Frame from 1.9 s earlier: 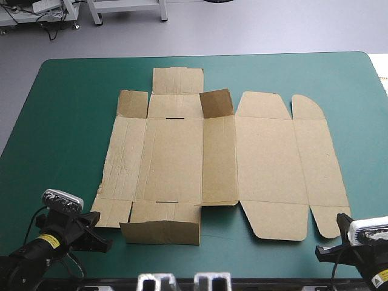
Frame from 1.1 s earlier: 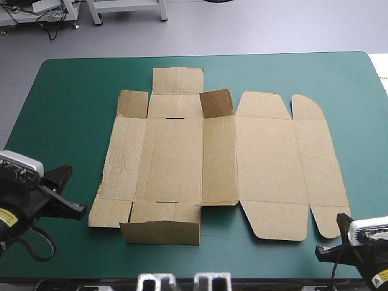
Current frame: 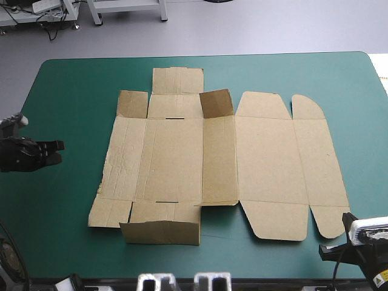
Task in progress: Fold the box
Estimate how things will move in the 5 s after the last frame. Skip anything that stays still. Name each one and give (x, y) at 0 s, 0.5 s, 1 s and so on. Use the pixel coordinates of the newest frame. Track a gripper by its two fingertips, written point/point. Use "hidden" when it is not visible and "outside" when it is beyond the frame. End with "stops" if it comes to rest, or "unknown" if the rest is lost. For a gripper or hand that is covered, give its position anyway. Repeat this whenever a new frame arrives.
brown cardboard box: (221, 162) (221, 162) (221, 162) (221, 162) (221, 162) (221, 162) (220, 162) (212, 164) (227, 152) (219, 169) (219, 178)
left gripper: (59, 156)/(61, 160) (77, 168)/(77, 172) (100, 175)/(96, 179) (114, 175)/(106, 181) (119, 170)/(108, 180) (121, 169)/(110, 179) (120, 174)/(115, 179) (113, 157)/(111, 160) (143, 99)/(141, 98) (164, 90)/(163, 87) (174, 99)/(173, 96)

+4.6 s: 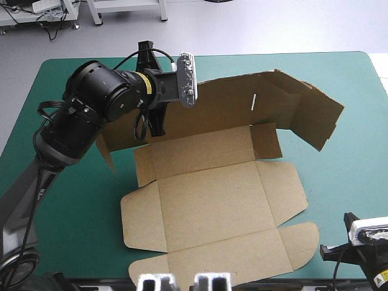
brown cardboard box: (215, 175) (220, 179) (224, 183) (225, 186) (224, 188) (224, 189) (223, 190) (221, 192) (218, 194) (218, 197) (217, 198)
left gripper: (168, 92)/(167, 89) (176, 101)/(175, 98) (184, 111)/(184, 108) (180, 126)/(179, 123) (179, 131)/(179, 128) (179, 132)/(179, 129) (179, 132)/(179, 129) (179, 131)/(178, 128) (178, 129)/(178, 126) (179, 126)/(178, 123) (178, 125)/(177, 122)
right gripper: (345, 215)/(349, 213) (346, 213)/(351, 211) (348, 210)/(352, 209) (361, 169)/(366, 167) (324, 79)/(327, 77) (295, 53)/(298, 52) (290, 76)/(292, 74) (297, 107)/(299, 105) (290, 130)/(291, 128) (283, 134)/(283, 131) (286, 132)/(286, 129)

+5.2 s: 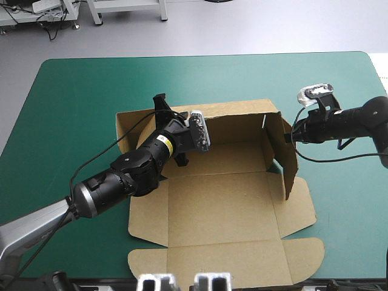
brown cardboard box: (215, 196) (214, 195) (214, 195) (214, 195) (217, 191) (217, 189) (215, 187) (216, 191) (217, 195) (219, 198) (229, 192)
left gripper: (176, 126)/(175, 122) (181, 133)/(181, 130) (181, 133)/(181, 130) (183, 132)/(183, 129) (184, 132)/(184, 129) (185, 130)/(185, 126) (184, 133)/(187, 112) (167, 115)/(160, 96) (150, 96)/(133, 80) (128, 82)/(104, 72) (93, 90)/(75, 86)
right gripper: (287, 133)/(288, 130) (281, 148)/(281, 145) (285, 154)/(285, 150) (272, 152)/(272, 149) (264, 141)/(268, 138) (266, 131)/(278, 135) (261, 129)/(273, 133) (262, 133)/(273, 135) (264, 137)/(273, 138) (266, 137)/(273, 138) (269, 124)/(279, 127)

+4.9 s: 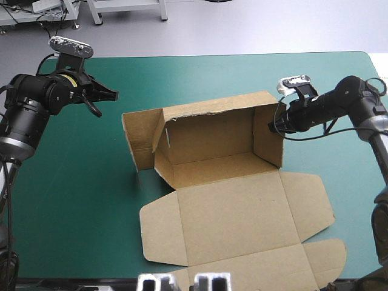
brown cardboard box: (229, 193) (229, 186) (229, 179) (229, 173) (229, 172) (223, 151) (217, 130) (205, 108) (196, 92) (202, 92) (205, 95)
left gripper: (93, 90)/(75, 86) (95, 91)/(77, 87) (98, 92)/(79, 88) (99, 94)/(81, 89) (97, 95)/(79, 90) (79, 93)/(68, 91) (61, 91)/(56, 92) (56, 82)/(56, 85) (79, 64)/(79, 68) (103, 55)/(103, 59) (110, 59)/(110, 63)
right gripper: (269, 126)/(278, 129) (269, 115)/(280, 119) (270, 105)/(282, 108) (268, 100)/(281, 103) (261, 113)/(270, 113) (263, 87)/(271, 88) (266, 61)/(272, 63) (271, 27)/(277, 29) (277, 1)/(283, 4) (275, 4)/(281, 7) (268, 9)/(274, 12)

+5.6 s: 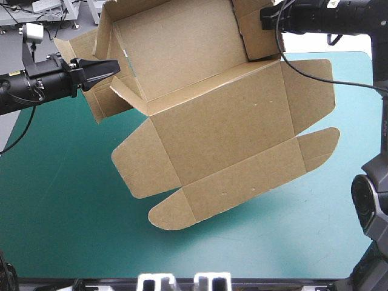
brown cardboard box: (209, 99) (220, 91) (231, 83) (228, 81) (219, 85) (214, 89) (219, 89) (224, 92) (229, 94) (228, 93) (223, 96)
left gripper: (119, 64)/(119, 69) (72, 27)/(75, 31) (46, 21)/(49, 25) (61, 36)/(63, 41) (87, 45)/(88, 49) (103, 49)/(104, 54) (106, 48)/(106, 53) (125, 50)/(126, 55) (137, 52)/(135, 52) (139, 55)/(132, 48) (143, 55)/(134, 54)
right gripper: (260, 16)/(266, 18) (283, 7)/(289, 10) (316, 2)/(322, 3) (332, 0)/(338, 0) (314, 0)/(320, 1) (291, 1)/(297, 3) (292, 2)/(298, 5) (287, 5)/(293, 7) (286, 5)/(292, 7) (287, 5)/(293, 7) (272, 11)/(278, 13)

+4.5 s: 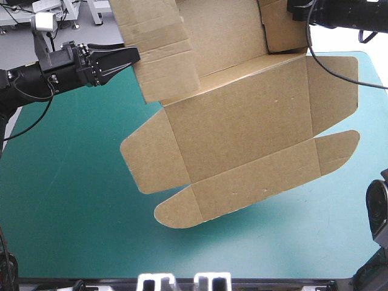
brown cardboard box: (227, 92) (222, 96) (218, 105) (201, 115) (180, 171) (188, 182) (196, 192) (202, 198) (205, 198) (204, 198) (201, 198)
left gripper: (139, 55)/(132, 48) (143, 55)/(134, 54) (134, 55)/(126, 60) (123, 63)/(117, 66) (119, 99)/(112, 101) (132, 113)/(126, 114) (145, 127)/(139, 128) (156, 139)/(144, 137) (167, 135)/(143, 131) (160, 102)/(134, 99) (124, 92)/(98, 88)
right gripper: (287, 5)/(293, 7) (270, 11)/(276, 14) (258, 17)/(264, 20) (251, 34)/(257, 36) (231, 93)/(237, 93) (235, 109)/(241, 108) (240, 124)/(245, 123) (243, 134)/(251, 131) (242, 127)/(257, 122) (245, 109)/(262, 106) (251, 102)/(262, 104)

